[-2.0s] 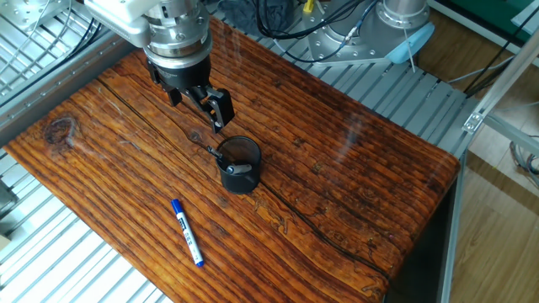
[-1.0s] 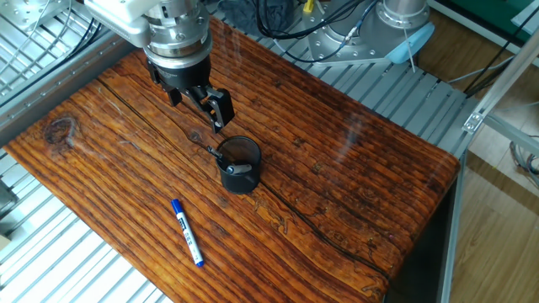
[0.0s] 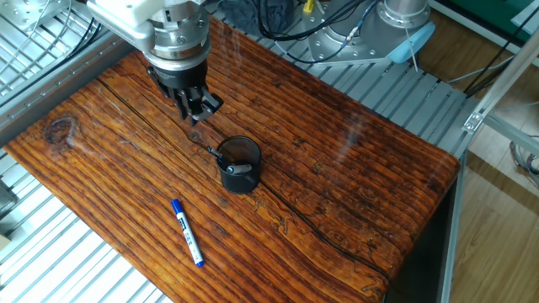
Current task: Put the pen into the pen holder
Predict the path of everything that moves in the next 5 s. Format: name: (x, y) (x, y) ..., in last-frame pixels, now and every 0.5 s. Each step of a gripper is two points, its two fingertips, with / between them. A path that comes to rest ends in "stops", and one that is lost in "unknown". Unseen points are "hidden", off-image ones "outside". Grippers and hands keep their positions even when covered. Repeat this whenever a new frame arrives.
gripper: (191, 116)/(190, 116) (185, 118)/(185, 118) (186, 116)/(185, 116) (192, 113)/(191, 113) (186, 123)/(186, 122) (177, 134)/(177, 134) (179, 138)/(178, 138) (173, 154)/(172, 153) (175, 173)/(172, 173) (178, 193)/(175, 193) (170, 183)/(168, 182)

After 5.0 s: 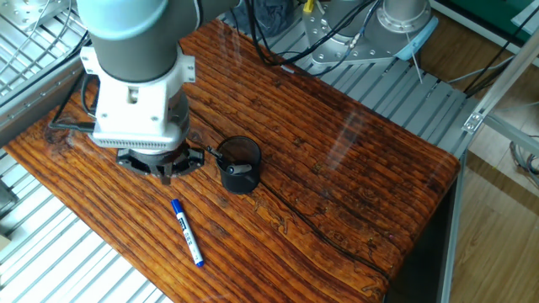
gripper: (168, 180)/(167, 180) (167, 173)/(164, 173) (172, 192)/(165, 192) (178, 210)/(160, 213) (188, 231)/(169, 234) (196, 241)/(177, 244) (204, 243)/(184, 247) (210, 243)/(190, 247) (210, 246)/(191, 251) (205, 252)/(194, 254) (198, 254)/(198, 254)

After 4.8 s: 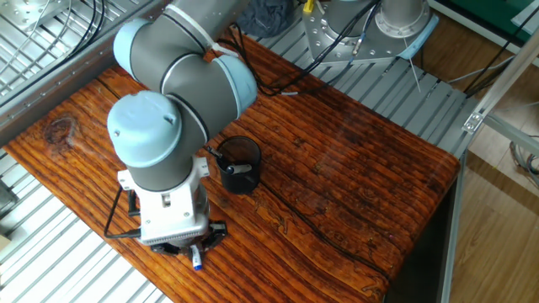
white marker with blue cap: (192, 235) (184, 229) (170, 226) (158, 222) (156, 228) (165, 226) (176, 223) (188, 220) (198, 217) (195, 207) (191, 194)
gripper: (199, 255)/(198, 255) (193, 250)/(192, 250) (176, 249)/(176, 249) (162, 244)/(161, 244) (159, 252)/(158, 253) (163, 246)/(162, 246) (171, 235)/(170, 235) (183, 243)/(182, 243) (193, 237)/(192, 237) (193, 230)/(192, 230) (182, 218)/(181, 218)

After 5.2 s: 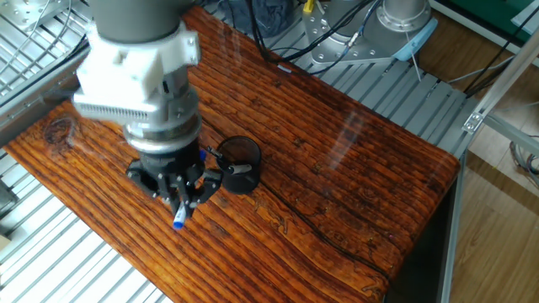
white marker with blue cap: (191, 189) (202, 185) (203, 185) (207, 183) (209, 181) (216, 183) (220, 182) (219, 181) (214, 179) (206, 178) (201, 178)
gripper: (183, 212)/(182, 212) (194, 203)/(193, 203) (196, 201)/(195, 201) (200, 196)/(199, 196) (202, 193)/(201, 193) (209, 195)/(208, 195) (212, 197)/(212, 197) (211, 197)/(210, 197) (205, 195)/(204, 195) (191, 193)/(190, 193) (190, 193)/(189, 192)

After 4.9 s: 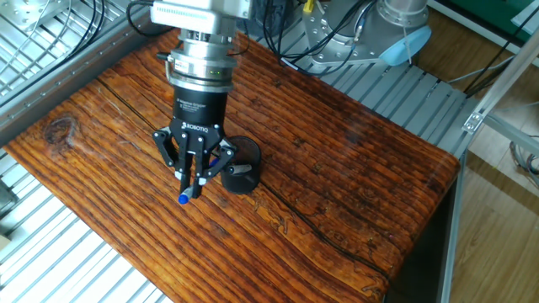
white marker with blue cap: (200, 178) (208, 176) (217, 175) (222, 173) stops
gripper: (187, 193)/(186, 193) (195, 193)/(195, 193) (207, 191)/(206, 191) (215, 188)/(214, 188) (217, 186)/(213, 184) (220, 187)/(206, 182) (222, 188)/(203, 182) (214, 186)/(209, 185) (211, 185)/(210, 185) (209, 192)/(209, 192) (210, 191)/(209, 191)

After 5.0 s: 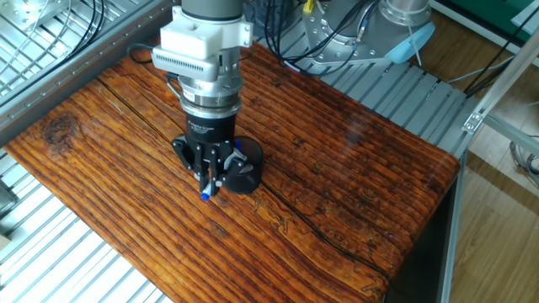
white marker with blue cap: (221, 170) (225, 158) (235, 148) (245, 138) (256, 121) (258, 114) (256, 115) (255, 116) (254, 113) (256, 111) (264, 104)
black pen: (232, 164) (232, 160) (233, 160) (233, 160) (233, 160) (233, 160) (233, 160) (233, 160) (233, 159) (233, 157) (230, 147)
gripper: (210, 191)/(210, 190) (208, 177)/(208, 177) (212, 169)/(212, 169) (231, 160)/(230, 159) (247, 145)/(246, 145) (251, 137)/(250, 136) (248, 137)/(247, 137) (246, 138)/(245, 138) (245, 135)/(245, 135) (246, 134)/(246, 134) (256, 126)/(256, 125)

